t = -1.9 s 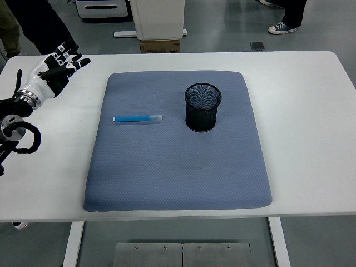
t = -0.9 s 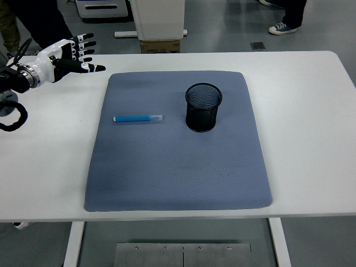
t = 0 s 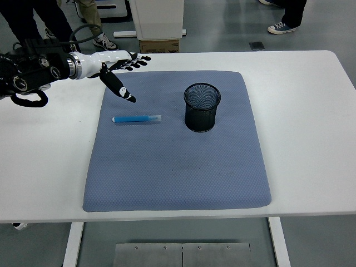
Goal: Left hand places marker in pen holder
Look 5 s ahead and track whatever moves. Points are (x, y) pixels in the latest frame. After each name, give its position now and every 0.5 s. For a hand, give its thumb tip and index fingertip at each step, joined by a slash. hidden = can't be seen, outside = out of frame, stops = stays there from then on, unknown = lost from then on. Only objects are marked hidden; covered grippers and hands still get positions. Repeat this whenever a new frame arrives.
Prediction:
black and white left robot hand: (135, 101)/(151, 58) (137, 116)/(161, 78) (131, 120)/(157, 87) (127, 127)/(153, 97) (129, 134)/(154, 107) (131, 138)/(154, 116) (139, 134)/(156, 120) (145, 133)/(160, 123) (143, 131)/(157, 125) (141, 131)/(153, 125) (140, 131)/(152, 127)

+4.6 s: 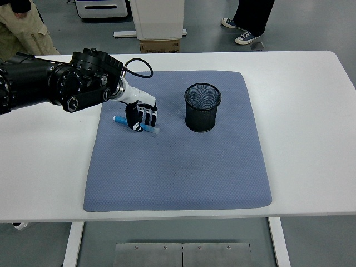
blue marker with translucent cap: (136, 125) (136, 125) (136, 126) (135, 126) (136, 126) (135, 126) (136, 117) (141, 105) (160, 93) (188, 89) (214, 90)
black and white left robot hand: (141, 131)/(153, 126) (140, 131)/(152, 127) (139, 131)/(151, 127) (139, 131)/(151, 128) (139, 132)/(151, 128) (139, 131)/(150, 128) (141, 121)/(151, 119) (146, 110)/(157, 107) (165, 97)/(176, 93) (191, 93)/(204, 88) (216, 92)/(230, 85)

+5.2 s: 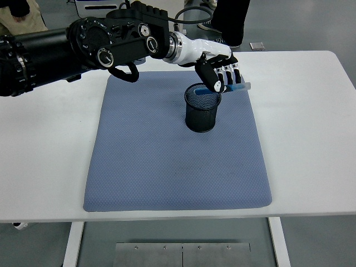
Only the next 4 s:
blue marker with translucent cap: (222, 88) (218, 83) (219, 84) (211, 103) (205, 105) stops
black and white left robot hand: (224, 91)/(239, 83) (219, 84)/(233, 74) (223, 81)/(235, 69) (227, 83)/(239, 62) (214, 75)/(222, 27) (155, 60)/(147, 21) (101, 50)/(77, 22) (76, 59)/(48, 36) (76, 69)/(48, 47)

